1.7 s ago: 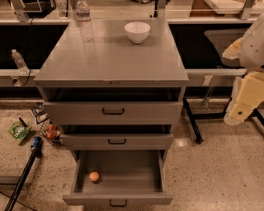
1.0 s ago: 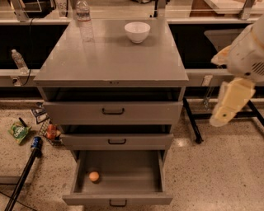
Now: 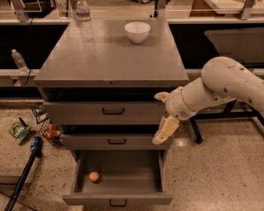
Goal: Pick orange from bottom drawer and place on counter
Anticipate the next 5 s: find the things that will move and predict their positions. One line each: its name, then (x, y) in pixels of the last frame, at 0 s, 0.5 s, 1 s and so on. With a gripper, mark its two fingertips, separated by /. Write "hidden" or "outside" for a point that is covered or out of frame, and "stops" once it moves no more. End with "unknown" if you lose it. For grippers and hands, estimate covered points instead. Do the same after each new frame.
robot gripper: (155, 143)/(155, 96) (153, 146)/(153, 102) (145, 159)/(146, 117) (134, 175)/(137, 137) (121, 183)/(127, 148) (118, 183)/(124, 148) (111, 185)/(118, 152) (105, 188)/(113, 157) (101, 187)/(109, 157) (96, 186)/(103, 157) (94, 185)/(102, 156)

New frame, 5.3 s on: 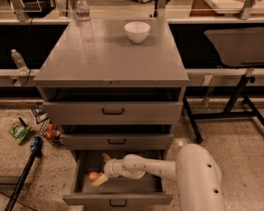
robot gripper: (93, 185)/(103, 154) (93, 184)/(103, 153) (92, 183)/(101, 153) (92, 183)/(100, 153) (92, 184)/(100, 155) (92, 185)/(100, 157) (91, 186)/(99, 159) (89, 187)/(98, 162) (90, 182)/(97, 164) (91, 177)/(97, 166) (91, 178)/(97, 167)

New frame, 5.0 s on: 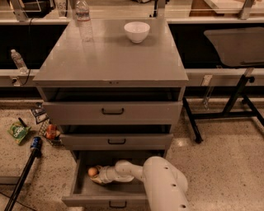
orange: (93, 172) (96, 161) (98, 157) (100, 161) (103, 172) (106, 183) (108, 181) (106, 175) (106, 171) (102, 172) (101, 172)
robot gripper: (91, 178)/(97, 167) (93, 167)/(100, 156) (96, 164)/(103, 151) (98, 167)/(104, 154) (100, 179)/(107, 165) (103, 190)/(109, 175) (104, 189)/(110, 174) (102, 182)/(110, 169) (102, 177)/(111, 166) (99, 178)/(107, 167) (98, 178)/(106, 167)

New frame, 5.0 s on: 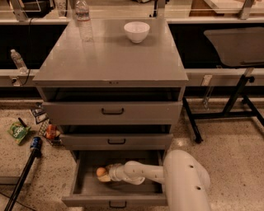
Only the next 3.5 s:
orange: (101, 172) (104, 171) (107, 171) (109, 170) (109, 170) (110, 170) (111, 169) (108, 169)
robot gripper: (98, 178)/(106, 167) (99, 180)/(110, 165) (101, 181)/(114, 163) (102, 184)/(118, 161) (104, 188)/(122, 162) (106, 191)/(126, 162) (109, 190)/(129, 162) (116, 187)/(134, 164)

